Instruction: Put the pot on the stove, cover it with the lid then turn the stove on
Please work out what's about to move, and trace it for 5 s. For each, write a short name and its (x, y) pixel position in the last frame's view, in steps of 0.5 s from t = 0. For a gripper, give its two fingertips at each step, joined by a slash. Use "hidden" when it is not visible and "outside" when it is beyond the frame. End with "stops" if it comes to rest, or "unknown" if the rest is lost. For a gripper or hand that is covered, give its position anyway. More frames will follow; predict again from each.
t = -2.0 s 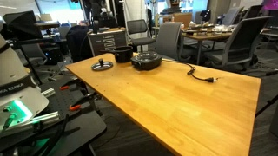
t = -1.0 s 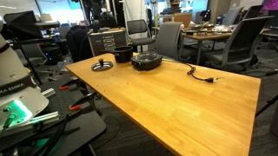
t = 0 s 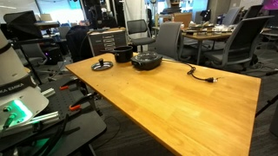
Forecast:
gripper: (101, 29)/(96, 30) (97, 27)/(89, 28) (93, 23)/(81, 21) (103, 29)/(92, 28) (108, 43)/(98, 44) (110, 43)/(101, 44) (114, 50)/(105, 50) (117, 54)/(108, 54) (112, 59)/(107, 60) (109, 56)/(108, 56) (114, 46)/(113, 46)

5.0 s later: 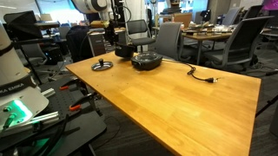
black saucepan: (124, 50) (136, 35) (141, 38) (146, 43) (150, 47) (146, 47) stops
gripper: (114, 46)/(113, 46) (124, 32)/(123, 32) (138, 30)/(138, 30) (139, 35)/(138, 35) (135, 45)/(134, 45) (130, 45)/(129, 45) (128, 46)/(127, 46) (129, 46)/(124, 47) (128, 46)/(124, 46) (127, 47)/(124, 47) (129, 42)/(123, 42)

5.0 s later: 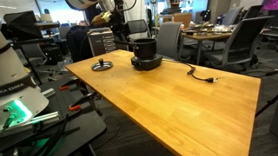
gripper: (129, 42)/(123, 42) (122, 29)/(112, 32) (97, 31)/(86, 35) (88, 34)/(75, 37) (80, 25)/(63, 28) (86, 30)/(71, 33) (90, 45)/(77, 49) (91, 47)/(79, 50) (102, 49)/(90, 52) (105, 56)/(94, 58) (105, 61)/(95, 63)

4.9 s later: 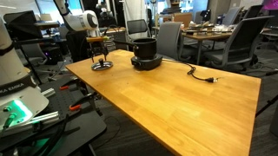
glass lid with black knob: (102, 65) (101, 65) (104, 59) (113, 46) (126, 37) (133, 29) (133, 26) (132, 29) (132, 29) (136, 27) (140, 30)
gripper: (106, 60)/(94, 62) (104, 62)/(98, 63) (105, 60)/(101, 61) (115, 37)/(111, 39) (130, 29)/(126, 32) (135, 26)/(130, 28) (136, 23)/(131, 25) (134, 27)/(129, 27) (134, 27)/(130, 28) (139, 23)/(134, 24) (143, 27)/(138, 28)

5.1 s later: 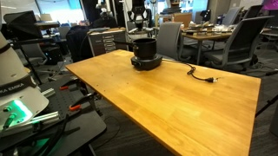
glass lid with black knob: (140, 30) (140, 32) (139, 34) (139, 34) (140, 33) (141, 31) (142, 30) (142, 30) (144, 34) (146, 39) (146, 39)
gripper: (143, 28)/(138, 28) (143, 31)/(137, 31) (141, 32)/(136, 32) (141, 32)/(136, 32) (142, 30)/(137, 30) (143, 28)/(138, 29) (144, 27)/(139, 27) (145, 26)/(140, 27) (148, 25)/(138, 26) (148, 22)/(135, 24) (147, 22)/(134, 24)

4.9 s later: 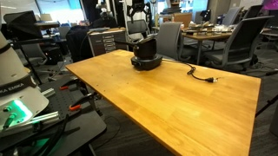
glass lid with black knob: (146, 39) (146, 39) (146, 39) (146, 39) (146, 39) (145, 39) (146, 37) (142, 36) (142, 38) (142, 39) (141, 36)
gripper: (147, 22)/(134, 24) (149, 24)/(137, 26) (149, 27)/(137, 29) (150, 29)/(137, 32) (147, 35)/(138, 37) (145, 35)/(140, 36) (147, 34)/(142, 35) (143, 32)/(138, 32) (142, 36)/(137, 35) (144, 35)/(139, 35) (143, 33)/(138, 32)

